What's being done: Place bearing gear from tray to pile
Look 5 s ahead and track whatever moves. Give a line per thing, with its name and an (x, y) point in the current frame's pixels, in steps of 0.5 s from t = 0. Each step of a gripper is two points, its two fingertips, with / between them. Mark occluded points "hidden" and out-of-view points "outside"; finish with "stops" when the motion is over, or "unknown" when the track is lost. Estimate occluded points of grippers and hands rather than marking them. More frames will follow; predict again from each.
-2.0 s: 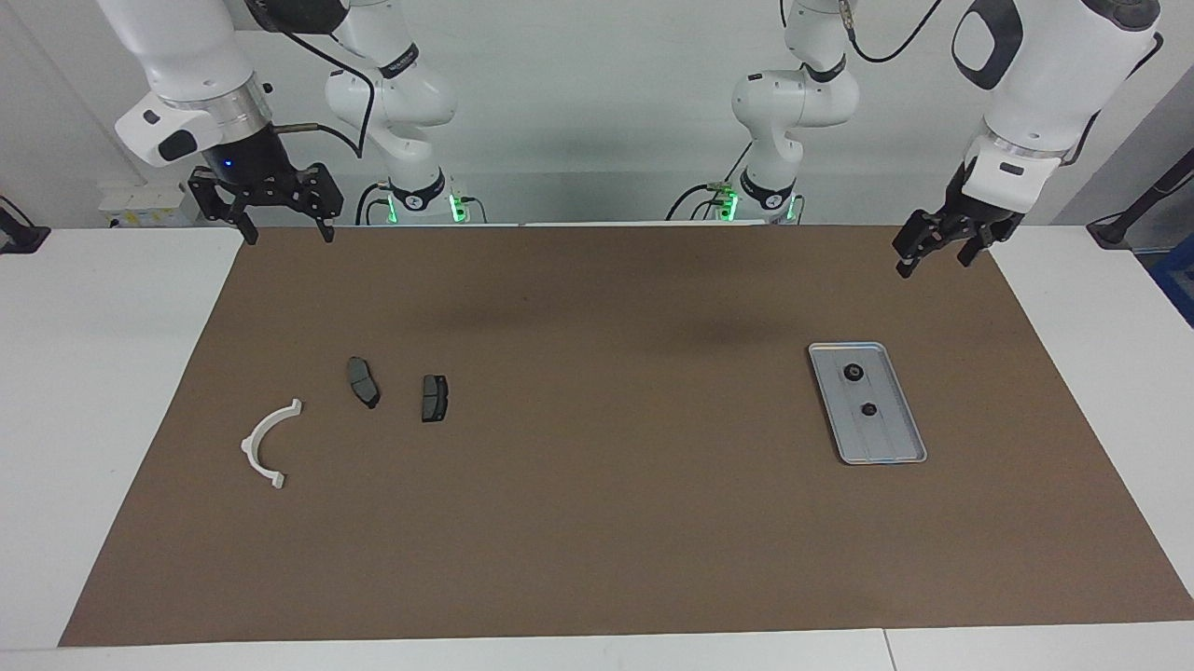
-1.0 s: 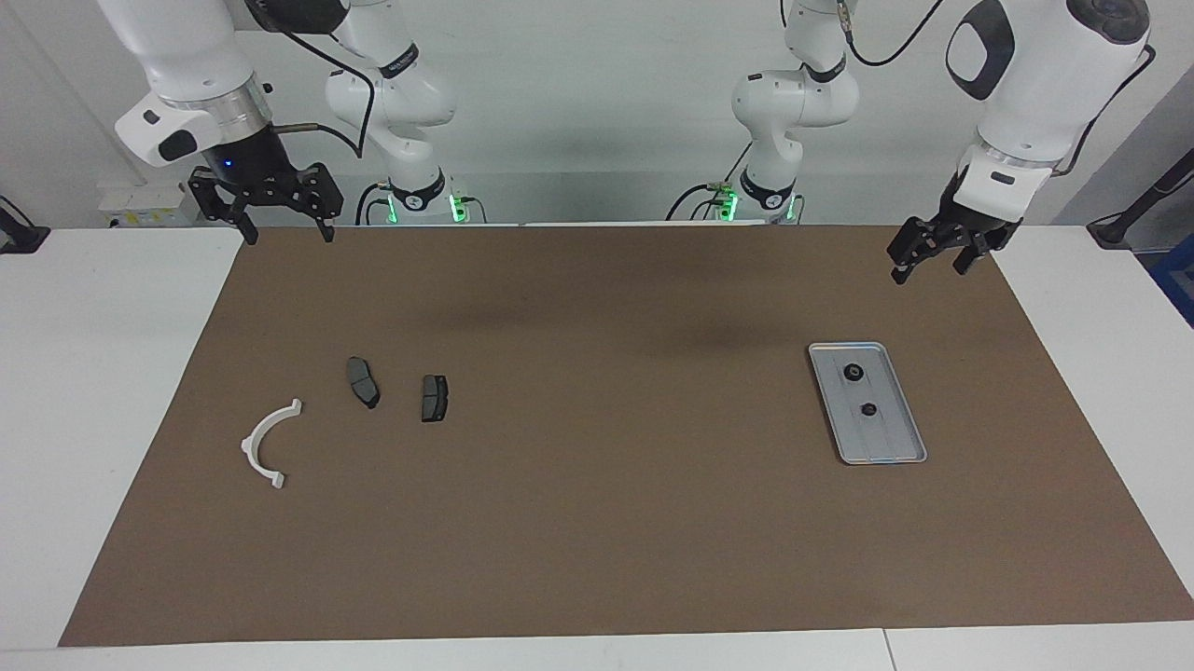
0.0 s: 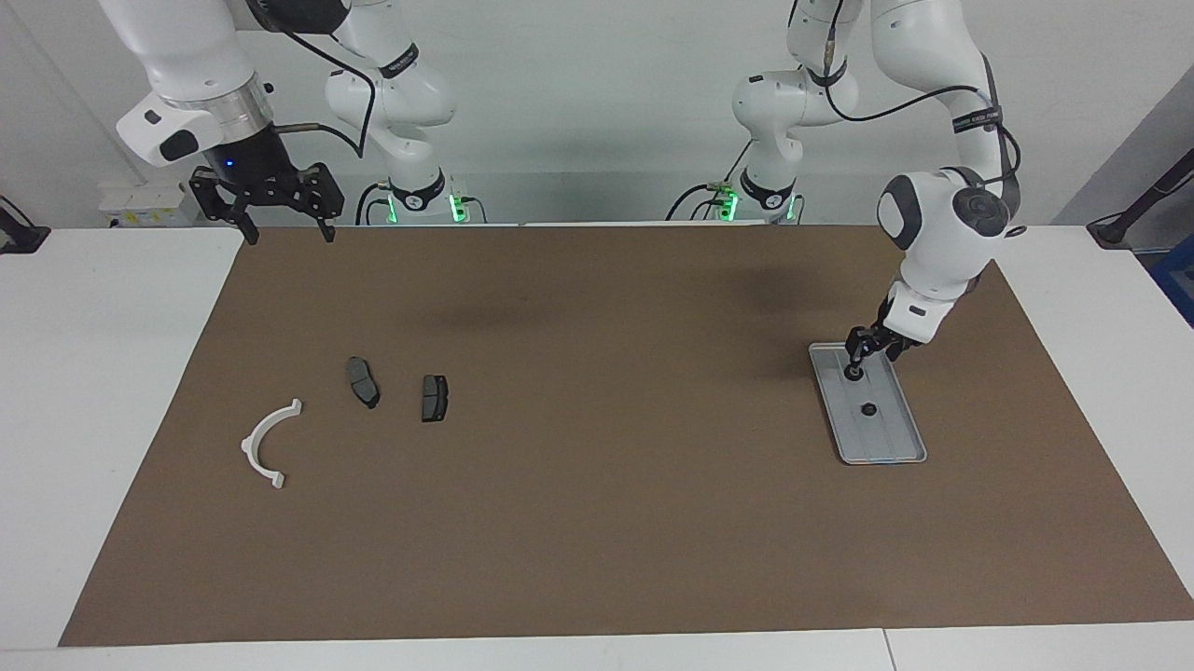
larger black bearing gear: (853, 371) (853, 371) (853, 371) (853, 371) (853, 371) (843, 373) (726, 376) (664, 397) (654, 399) stops
robot's left gripper: (858, 365)/(894, 357) (845, 383)/(877, 375) (845, 382)/(875, 374) (842, 381)/(873, 373) (845, 380)/(862, 376) (846, 384)/(861, 378) (722, 384)/(737, 376) (658, 413)/(674, 405) (648, 409)/(663, 402) (646, 415)/(676, 399) (772, 406)/(817, 388)
robot's right gripper: (256, 239)/(327, 237) (257, 239)/(328, 237) (259, 239)/(329, 237) (259, 239)/(330, 237) (259, 239)/(330, 237) (259, 239)/(330, 237) (260, 239)/(330, 237) (261, 239)/(332, 236) (267, 239)/(337, 235) (269, 239)/(338, 235) (361, 237)/(426, 240)

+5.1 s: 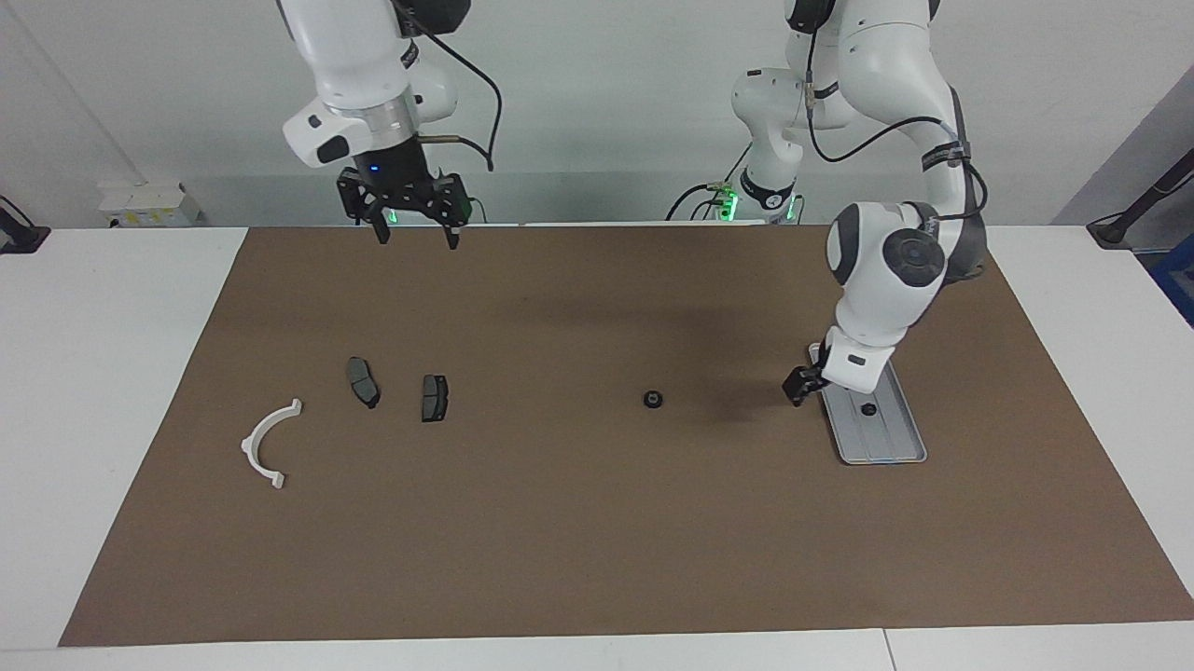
larger black bearing gear: (653, 399) (653, 399) (653, 399) (653, 399) (653, 399) (653, 399) (653, 399) (649, 399) (597, 395) (419, 382) (330, 430)
smaller black bearing gear: (868, 408) (868, 408) (868, 408) (868, 408) (868, 408) (868, 408) (868, 408) (868, 408) (866, 408) (807, 402) (658, 390)
robot's left gripper: (797, 404)/(843, 387) (859, 415)/(902, 407) (858, 415)/(892, 408) (851, 413)/(884, 405) (856, 415)/(884, 409) (861, 416)/(881, 412) (861, 416)/(881, 412) (860, 416)/(881, 411) (864, 416)/(875, 413) (812, 414)/(823, 409) (657, 397)/(667, 391)
robot's right gripper: (390, 240)/(453, 246) (540, 308)/(591, 326) (604, 361)/(649, 383) (624, 372)/(669, 393) (629, 381)/(673, 401) (630, 386)/(667, 403) (636, 391)/(665, 404) (640, 399)/(657, 406) (581, 394)/(600, 402) (388, 378)/(414, 379) (319, 433)/(344, 431)

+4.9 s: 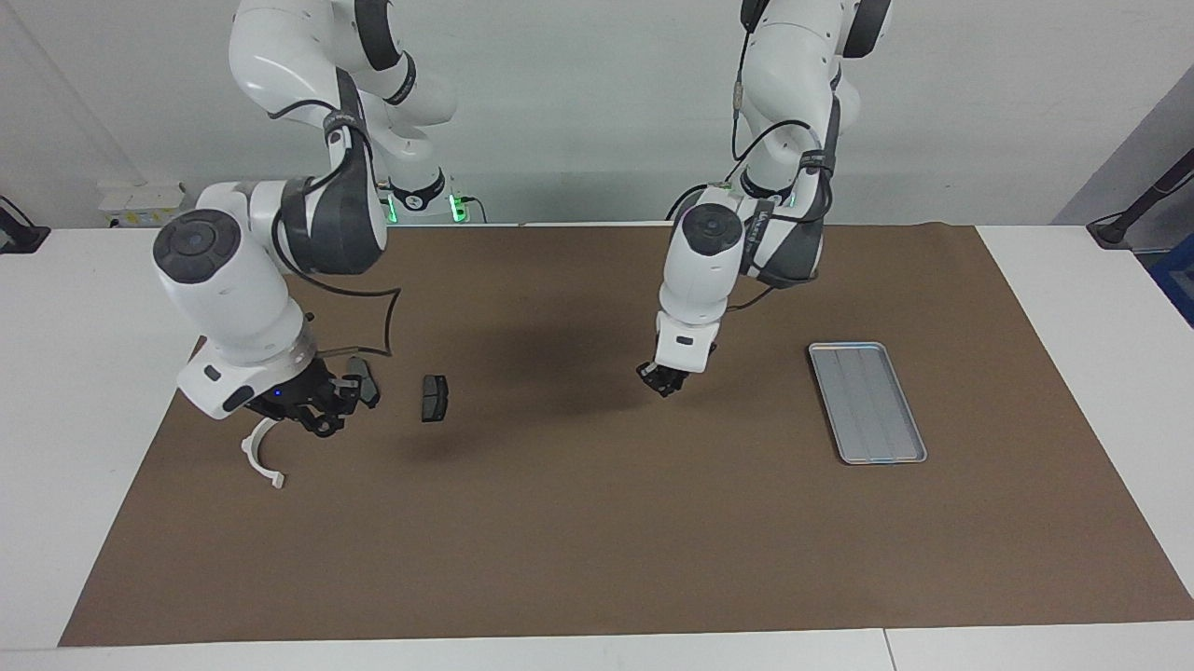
larger black bearing gear: (325, 425) (365, 464) (374, 478) stops
robot's left gripper: (669, 396)/(679, 390) (644, 412)/(655, 406) (639, 415)/(662, 402) (750, 399)/(790, 369) (867, 308)/(913, 285) (906, 278)/(957, 260) stops
robot's right gripper: (312, 424)/(338, 422) (355, 465)/(378, 463) (365, 482)/(386, 480) (366, 483)/(389, 481) (374, 453)/(431, 454) (512, 361)/(567, 377) (598, 340)/(644, 363) (627, 371)/(671, 392) (624, 386)/(668, 407) (625, 392)/(663, 411) (631, 397)/(659, 411)

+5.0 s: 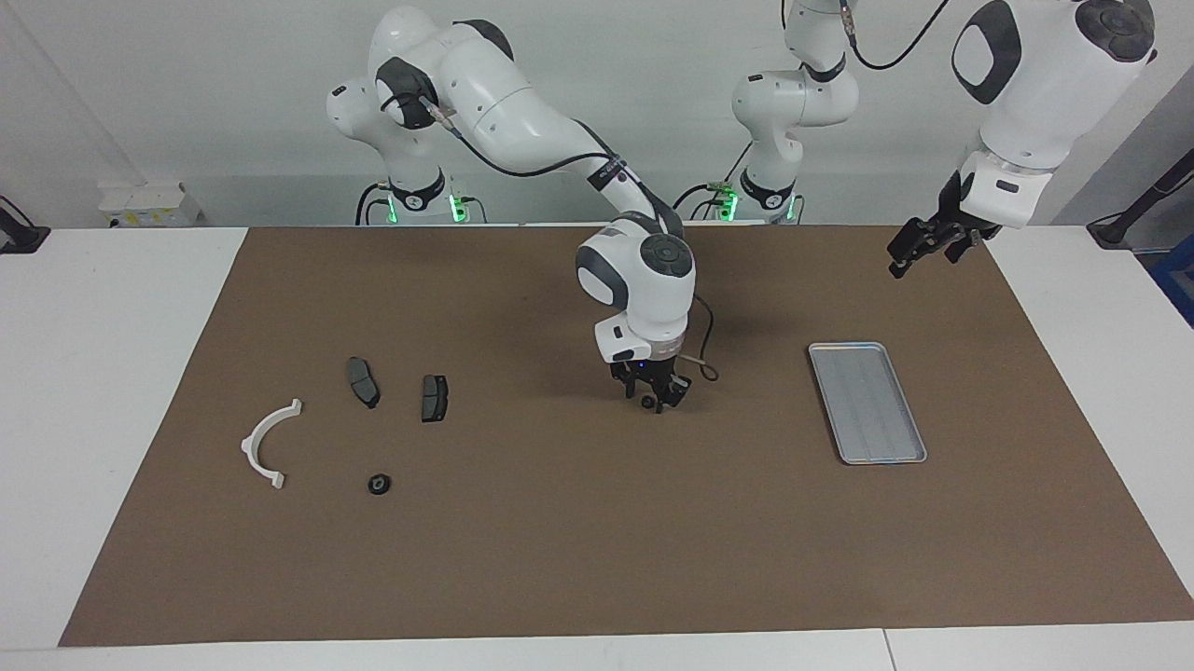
smaller black bearing gear: (647, 401) (646, 403) (539, 404) (404, 437) (321, 470) (327, 492) stops
robot's right gripper: (631, 397)/(659, 411) (638, 404)/(649, 410) (536, 407)/(550, 412) (349, 427)/(366, 427) (314, 473)/(329, 472) (323, 497)/(337, 495) (318, 497)/(350, 493) (305, 419)/(370, 413) (282, 306)/(355, 301) (266, 238)/(338, 234) (257, 252)/(327, 248)

